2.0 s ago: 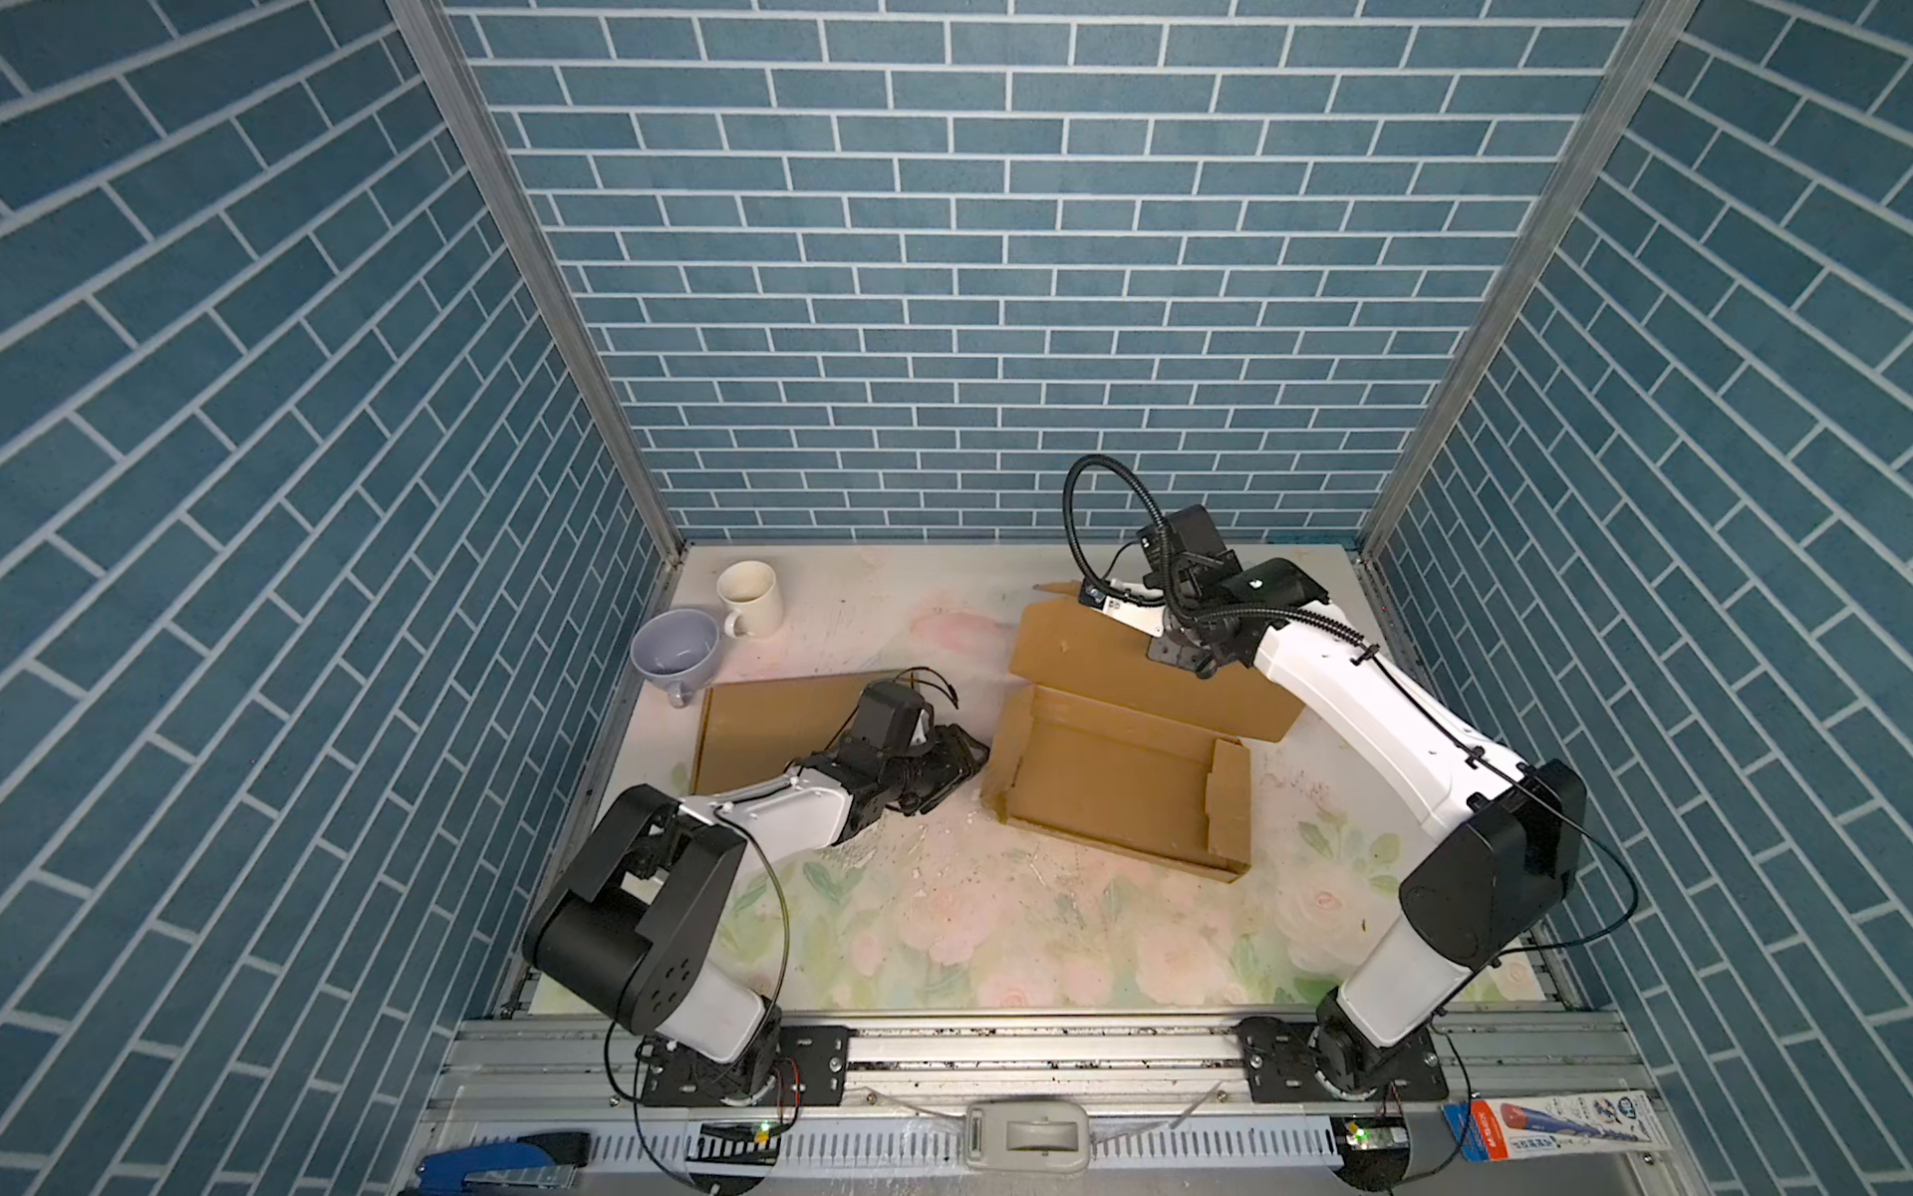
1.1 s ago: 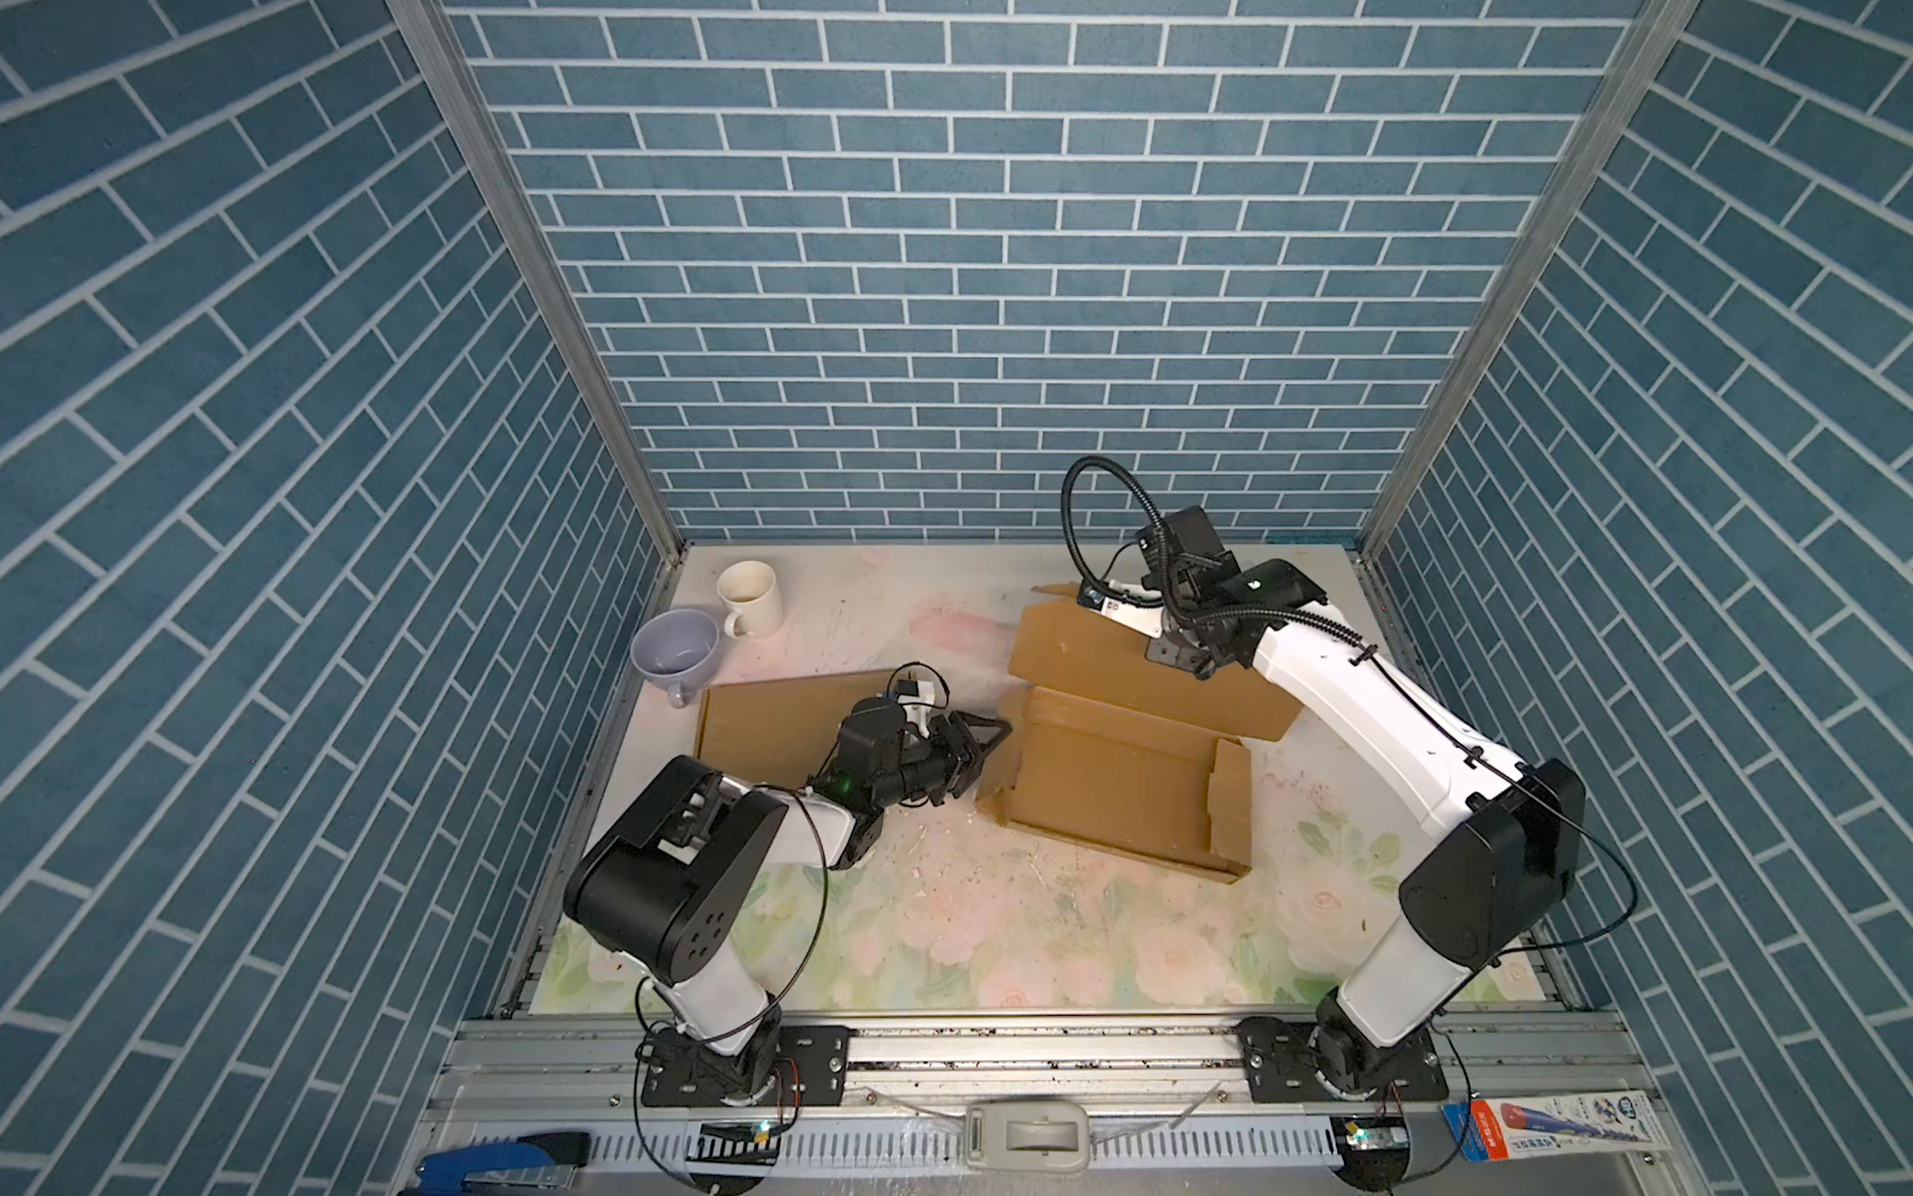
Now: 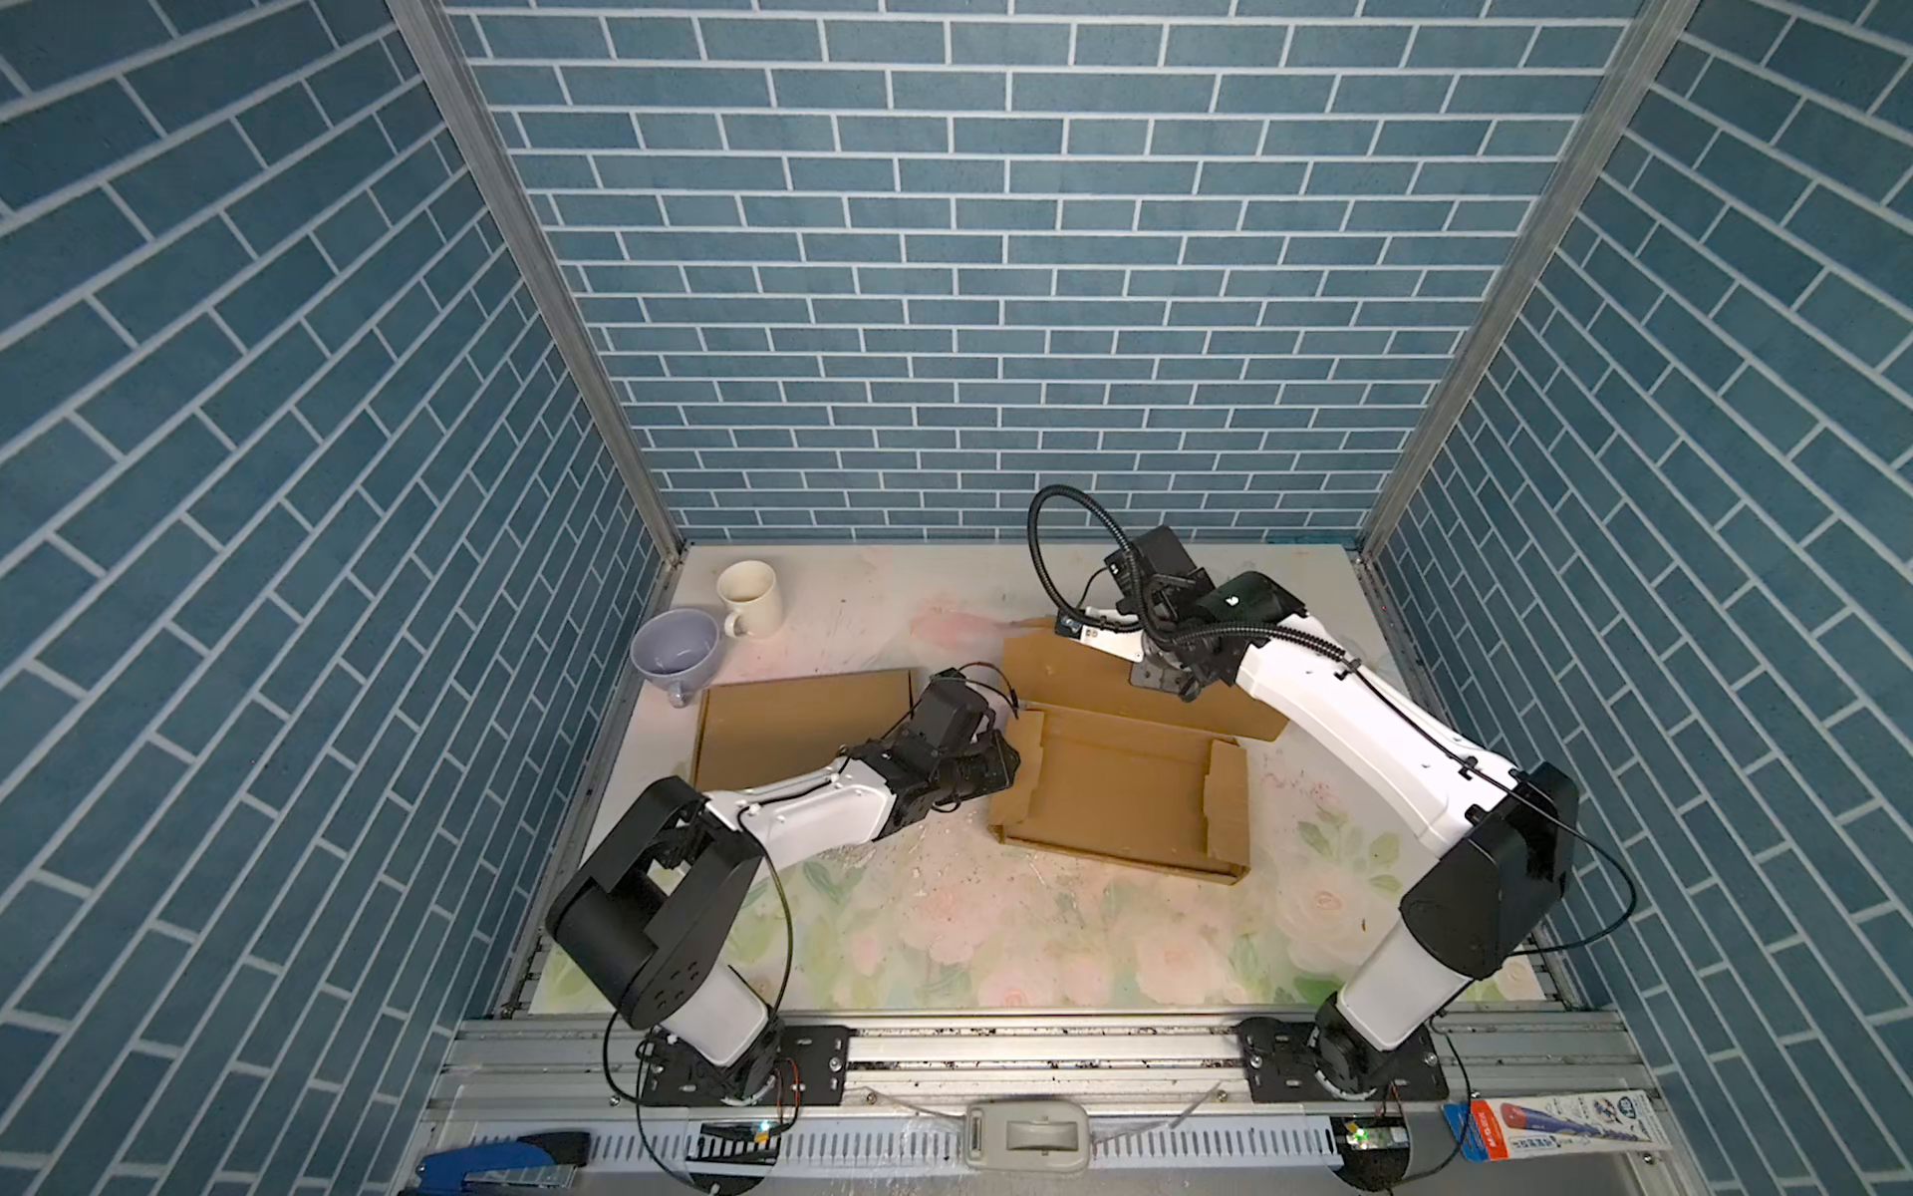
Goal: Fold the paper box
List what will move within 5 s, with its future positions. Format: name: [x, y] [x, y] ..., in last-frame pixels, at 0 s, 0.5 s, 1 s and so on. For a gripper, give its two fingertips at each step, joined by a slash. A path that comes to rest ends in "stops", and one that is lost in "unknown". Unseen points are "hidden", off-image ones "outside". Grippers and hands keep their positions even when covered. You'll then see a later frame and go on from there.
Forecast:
brown cardboard box with lid flaps: [1130, 753] [1133, 765] [1139, 767] [1132, 759] [1107, 736] [1088, 709] [1082, 695] stops
robot's left gripper: [998, 765]/[1017, 759] [993, 774]/[1016, 768] [995, 780]/[1026, 772] [1011, 783]/[1031, 779] [996, 785]/[1001, 784] [964, 774]/[966, 774] stops
robot's right gripper: [1153, 644]/[1154, 642] [1154, 672]/[1154, 671] [1154, 672]/[1154, 671] [1154, 671]/[1154, 670] [1148, 668]/[1165, 632] [1283, 657]/[1329, 654] [1241, 756]/[1268, 789] [1216, 741]/[1235, 776] [1193, 734]/[1203, 753] [1173, 751]/[1189, 762] [1187, 768]/[1192, 769]

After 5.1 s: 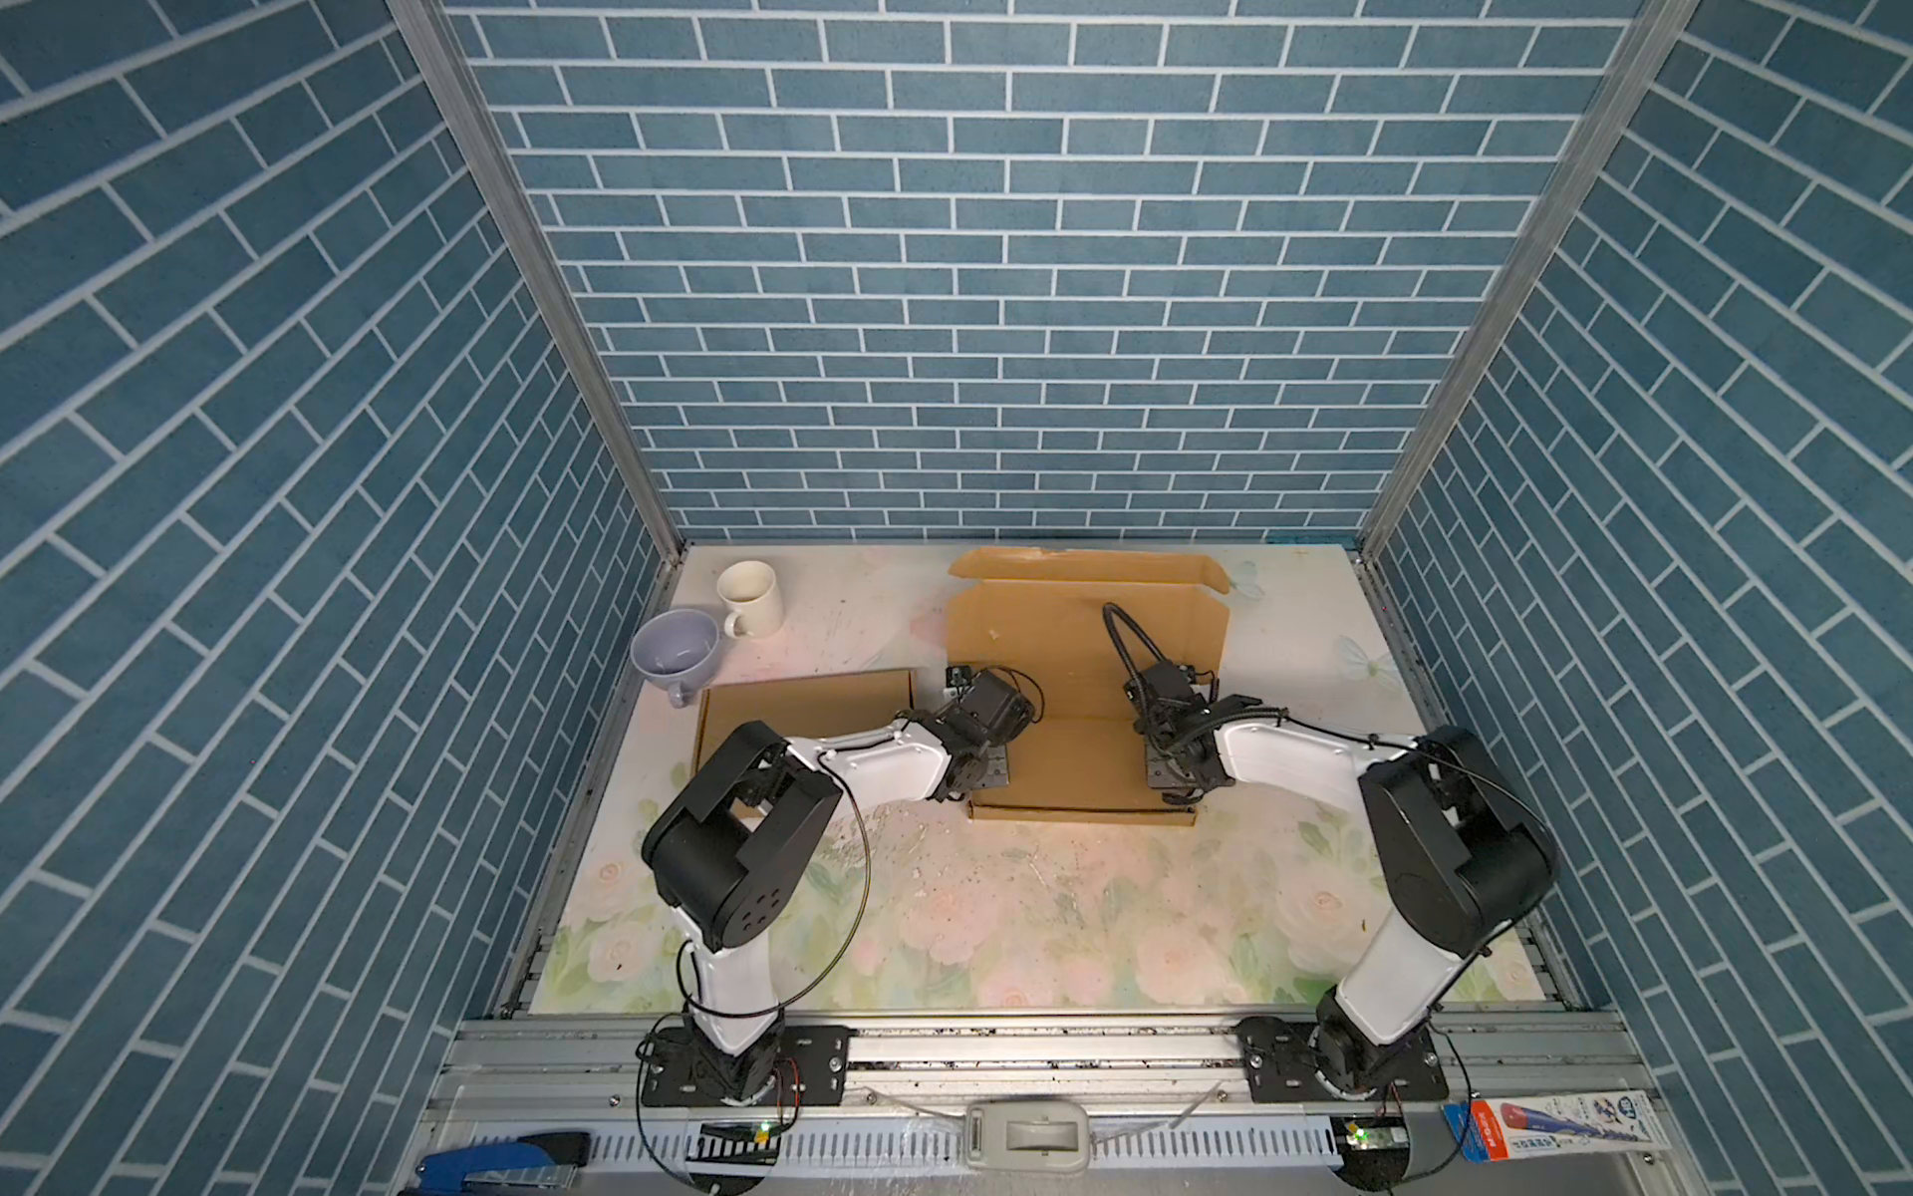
robot's left gripper: [969, 761]/[971, 761] [971, 761]/[973, 761] [971, 762]/[973, 763] [972, 763]/[974, 763] [970, 762]/[976, 763] [957, 769]/[976, 771] [950, 757]/[983, 762] [902, 667]/[962, 676] [899, 607]/[949, 623] [944, 607]/[969, 622] [962, 615]/[963, 615]
robot's right gripper: [1188, 765]/[1190, 765] [1185, 764]/[1187, 763] [1183, 766]/[1185, 765] [1182, 766]/[1184, 766] [1174, 765]/[1191, 764] [1163, 757]/[1195, 756] [1155, 744]/[1206, 746] [1213, 650]/[1255, 661] [1204, 607]/[1242, 597] [1187, 632]/[1211, 619] [1197, 616]/[1197, 616]

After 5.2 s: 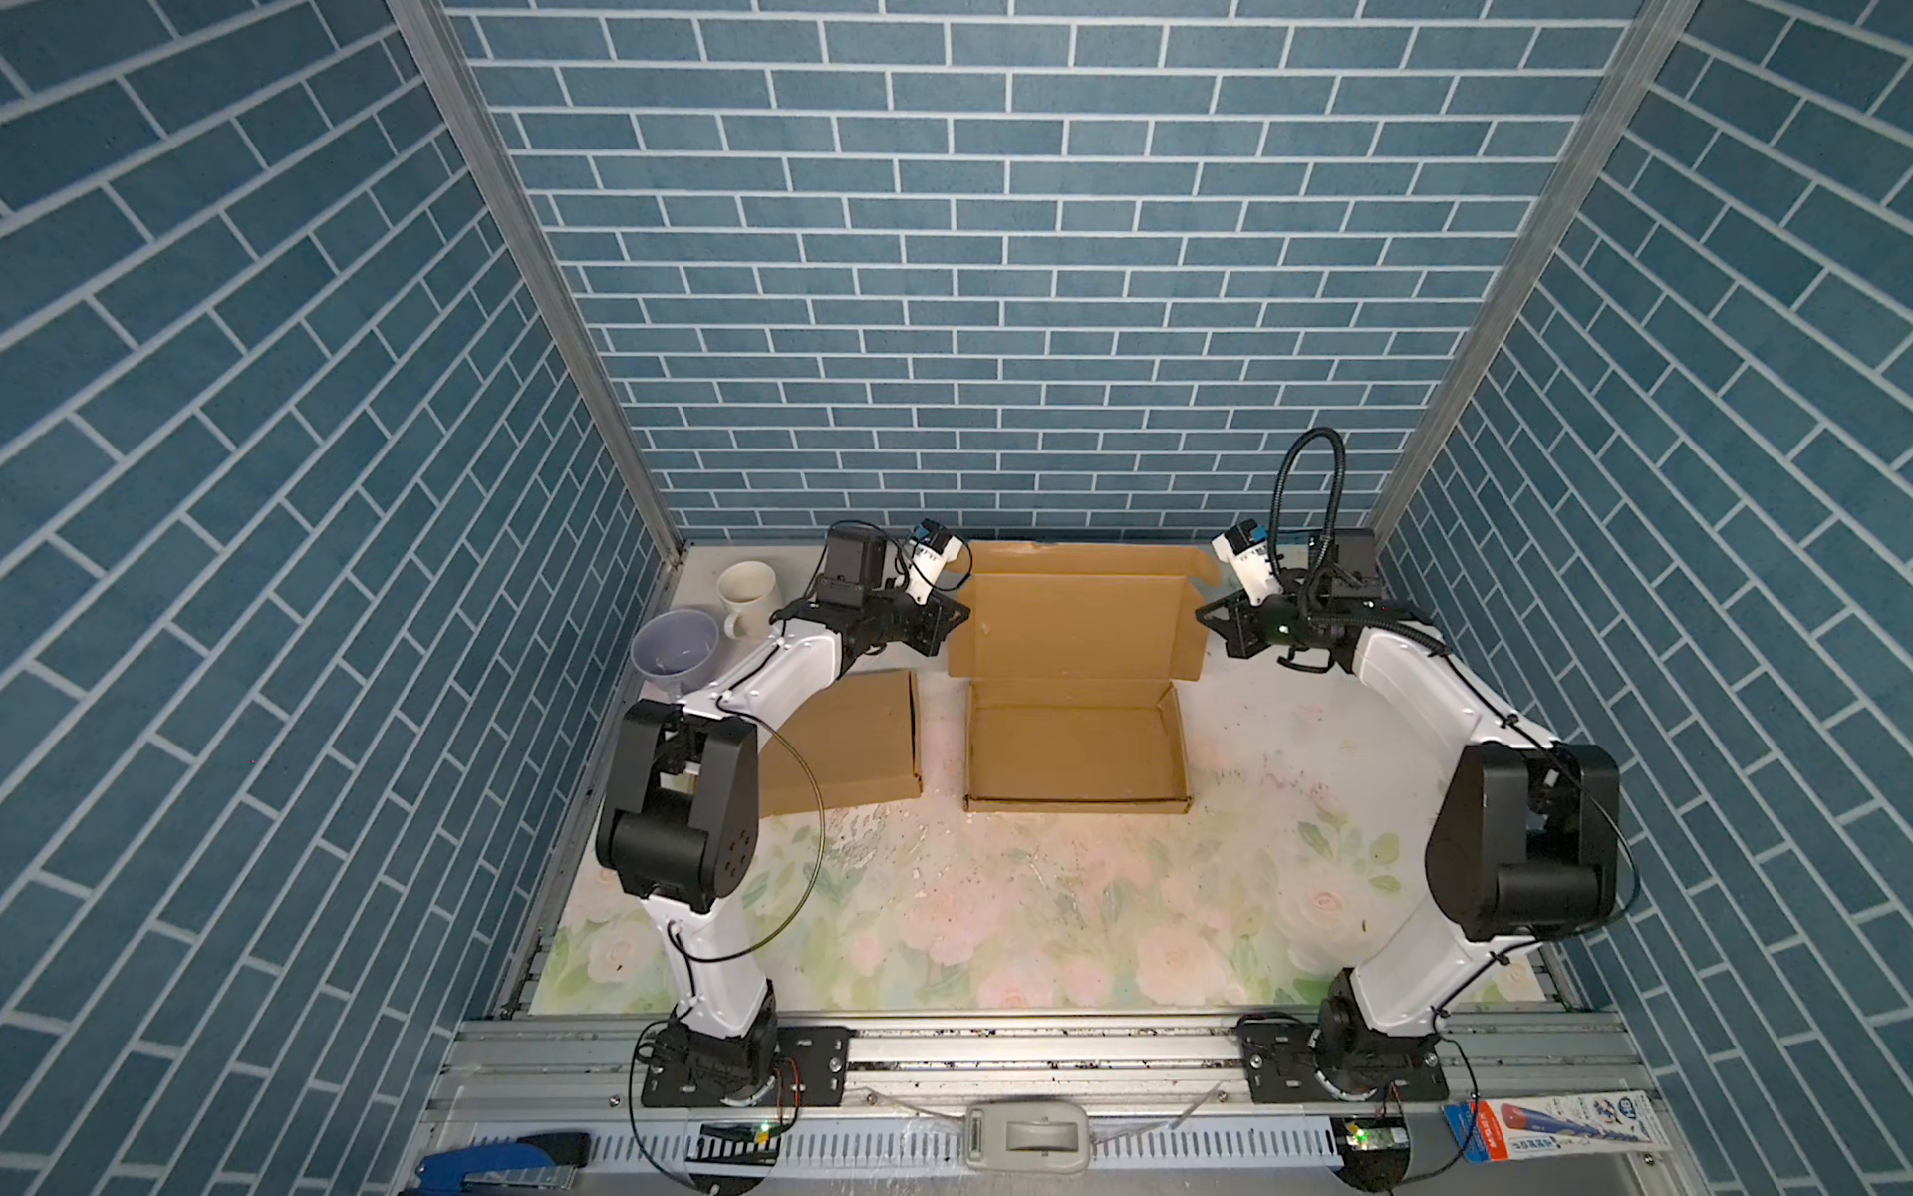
brown cardboard box with lid flaps: [1076, 676] [1090, 673] [1103, 670] [1110, 677] [1114, 687] [1112, 701] [1109, 715] [1104, 727] stops
robot's left gripper: [967, 611]/[968, 611] [997, 600]/[998, 600] [1000, 611]/[1001, 611] [1003, 631]/[1004, 631] [1008, 636]/[1009, 636] [1004, 662]/[1005, 662] [999, 669]/[1000, 669] [995, 675]/[996, 675] [995, 678]/[995, 678] [993, 684]/[993, 684] [958, 701]/[981, 710]
robot's right gripper: [1197, 614]/[1198, 613] [1200, 596]/[1201, 596] [1199, 627]/[1199, 627] [1202, 646]/[1202, 646] [1206, 652]/[1206, 652] [1205, 669]/[1210, 669] [1202, 708]/[1232, 704] [1195, 659]/[1227, 634] [1131, 677]/[1144, 652] [1128, 685]/[1129, 684] [1122, 727]/[1122, 726]

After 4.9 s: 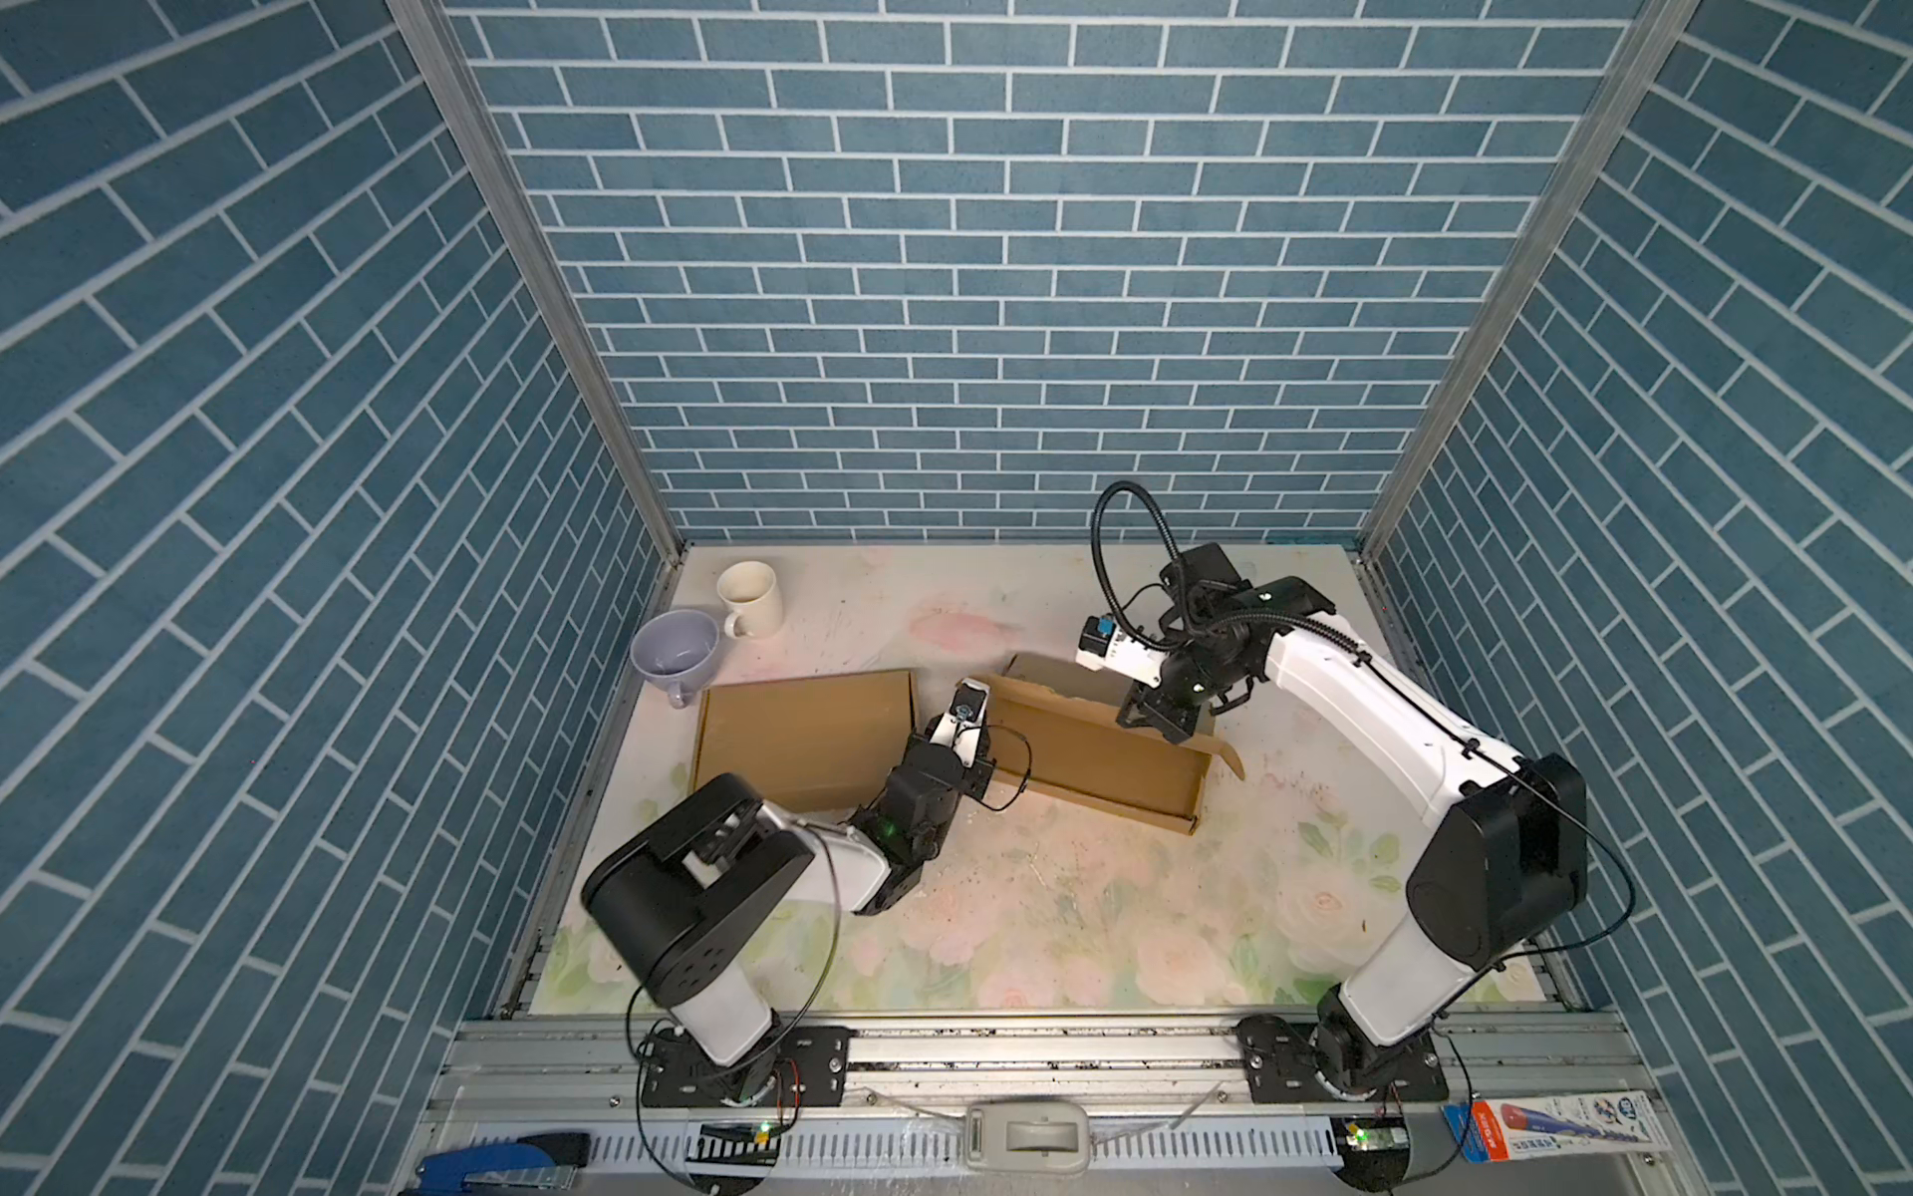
robot's left gripper: [961, 706]/[982, 714] [921, 688]/[953, 699] [1009, 648]/[1035, 662] [1037, 715]/[1057, 726] [1033, 728]/[1051, 737] [1004, 685]/[1033, 695] [984, 690]/[1021, 693] [988, 697]/[1005, 696] [993, 694]/[1001, 693] [976, 701]/[996, 696] [994, 678]/[1031, 700]
robot's right gripper: [1122, 722]/[1122, 721] [1120, 760]/[1120, 759] [1110, 793]/[1118, 779] [1115, 759]/[1137, 739] [1121, 757]/[1146, 755] [1168, 716]/[1209, 722] [1202, 734]/[1252, 769] [1184, 738]/[1222, 779] [1170, 735]/[1201, 775] [1149, 735]/[1166, 766] [1159, 728]/[1166, 760]

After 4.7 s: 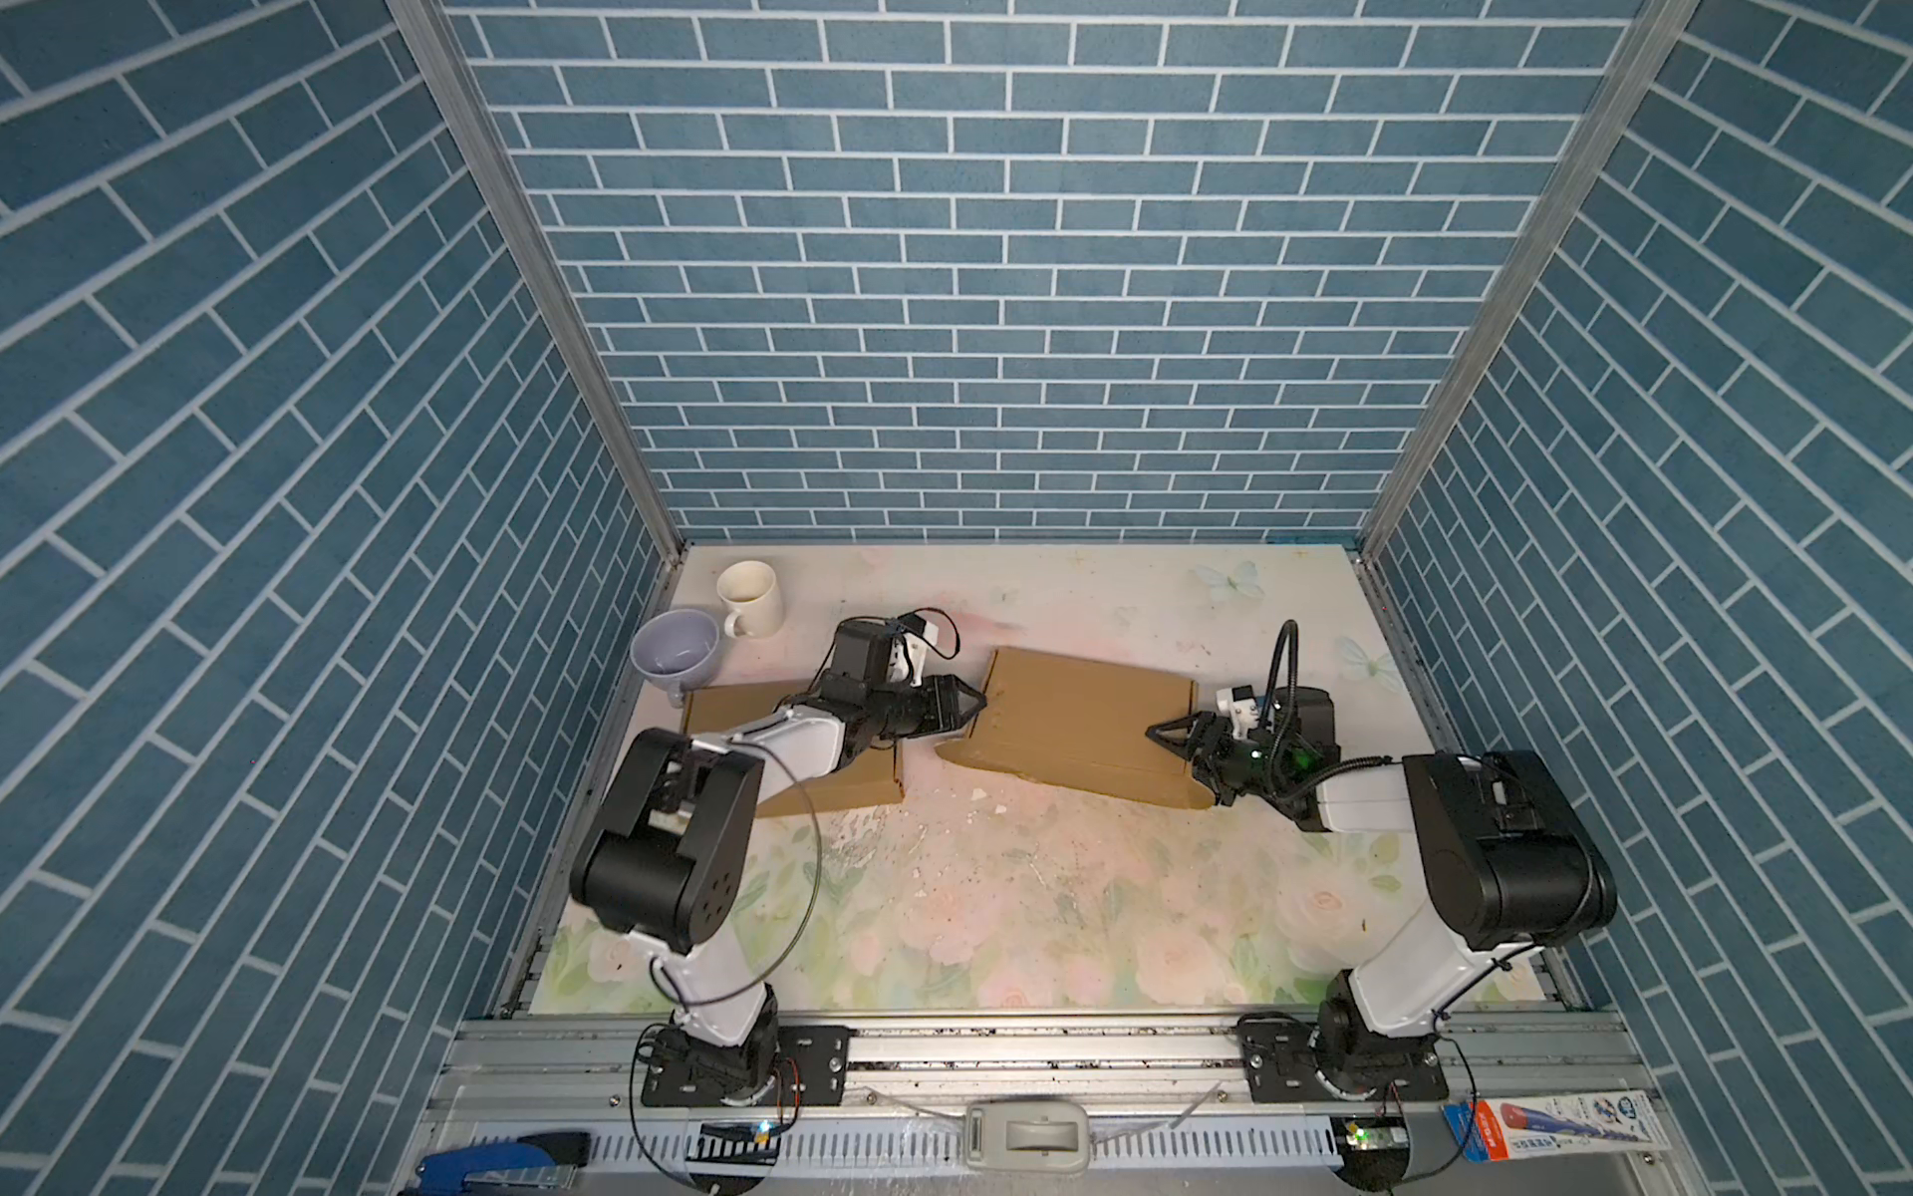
robot's left gripper: [957, 705]/[984, 699] [1054, 715]/[1077, 771] [1059, 732]/[1056, 788] [1057, 711]/[1054, 754] [1056, 697]/[1053, 721] [1038, 683]/[1038, 709] [1021, 715]/[1023, 743] stops
robot's right gripper: [1149, 733]/[1162, 762] [1159, 721]/[1165, 755] [1157, 724]/[1159, 756] [1160, 715]/[1160, 747] [1163, 704]/[1161, 750] [1194, 678]/[1209, 721] [1224, 664]/[1255, 687] [1164, 718]/[1196, 726] [1156, 712]/[1177, 718] [1171, 694]/[1206, 697] [1180, 681]/[1212, 669]

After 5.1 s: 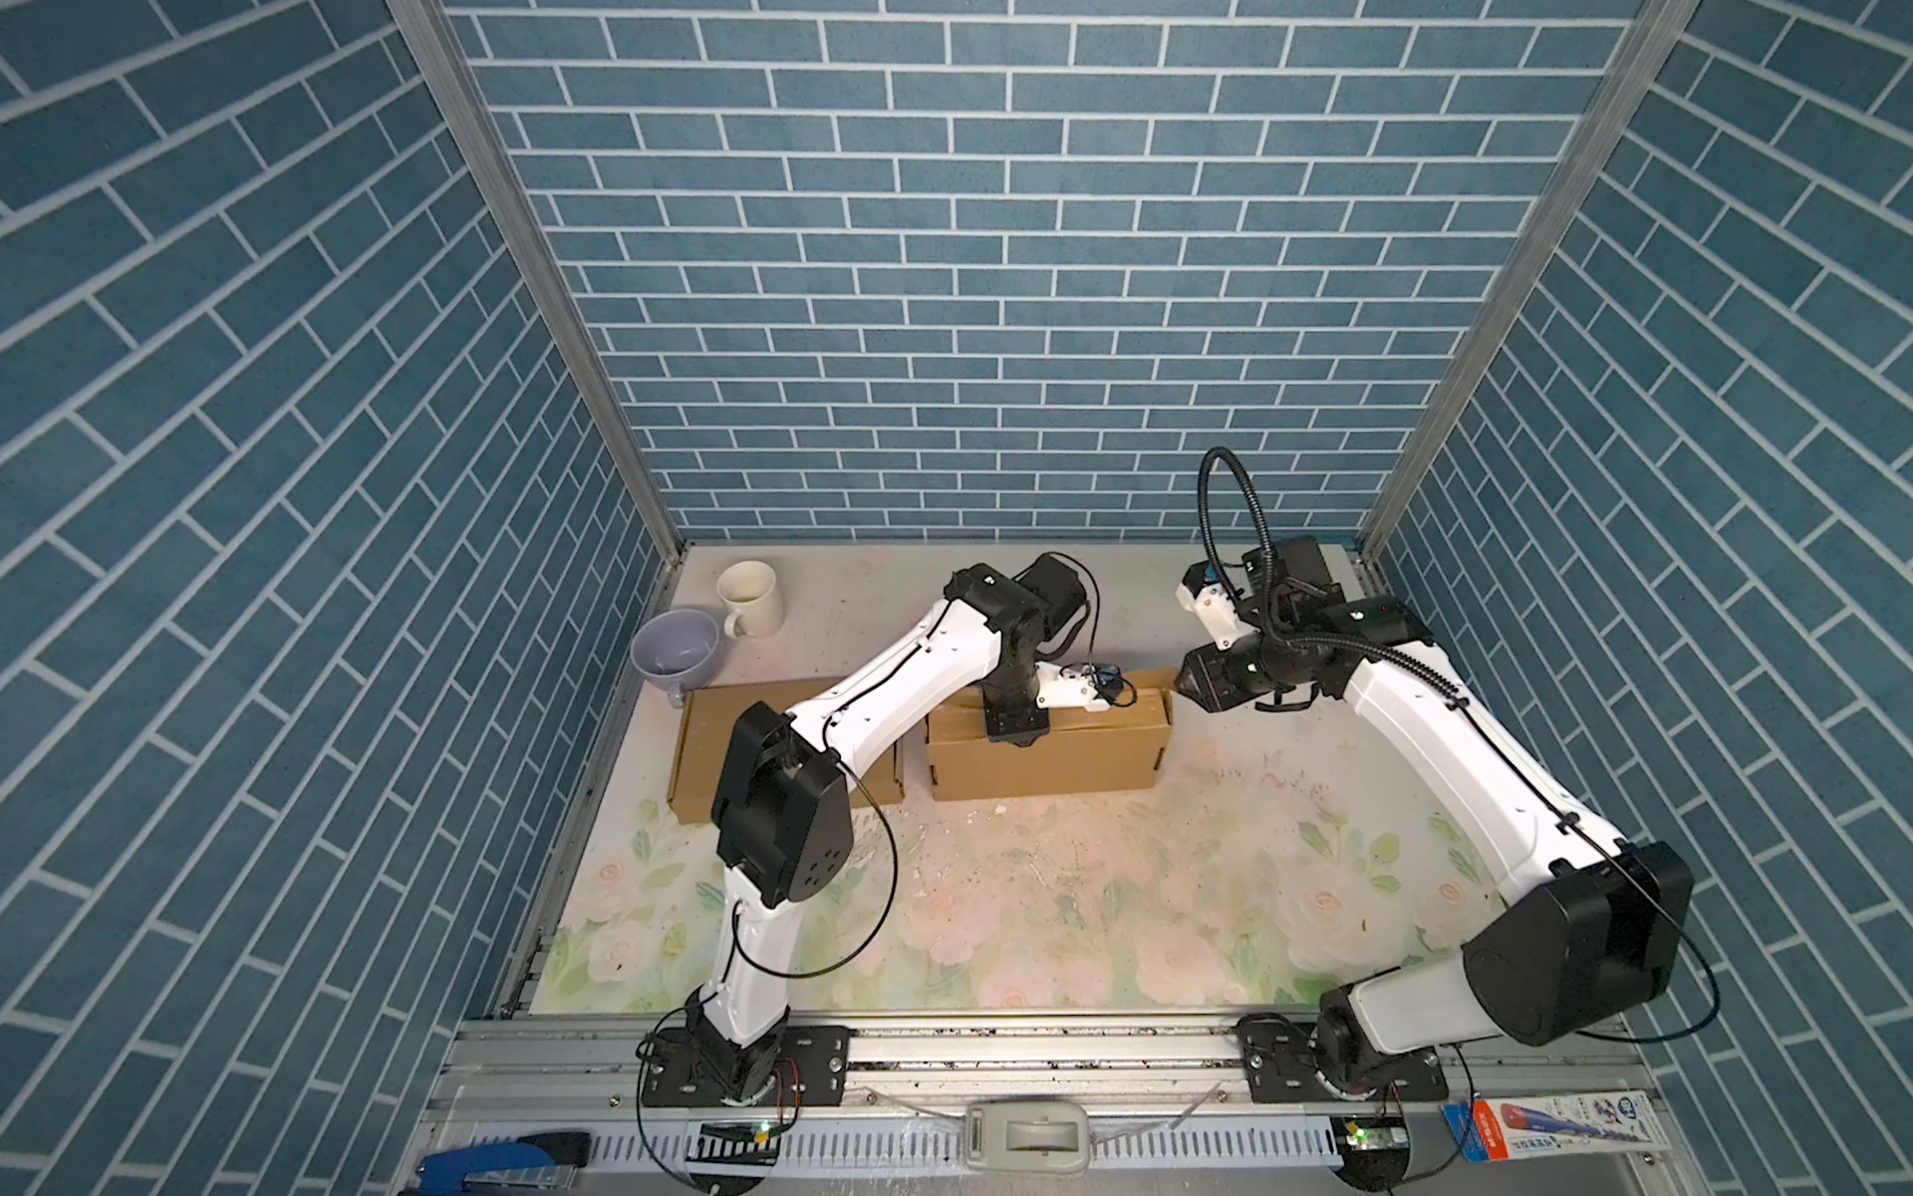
robot's left gripper: [1022, 722]/[1025, 744] [1023, 722]/[1026, 744] [1023, 722]/[1026, 745] [1023, 721]/[1026, 743] [1027, 722]/[1030, 744] [1028, 721]/[1031, 743] [1028, 721]/[1031, 743] [1025, 709]/[1032, 743] [1030, 682]/[1039, 728] [1038, 632]/[1055, 685] [904, 644]/[945, 682]
robot's right gripper: [1178, 686]/[1205, 675] [1181, 689]/[1182, 689] stops

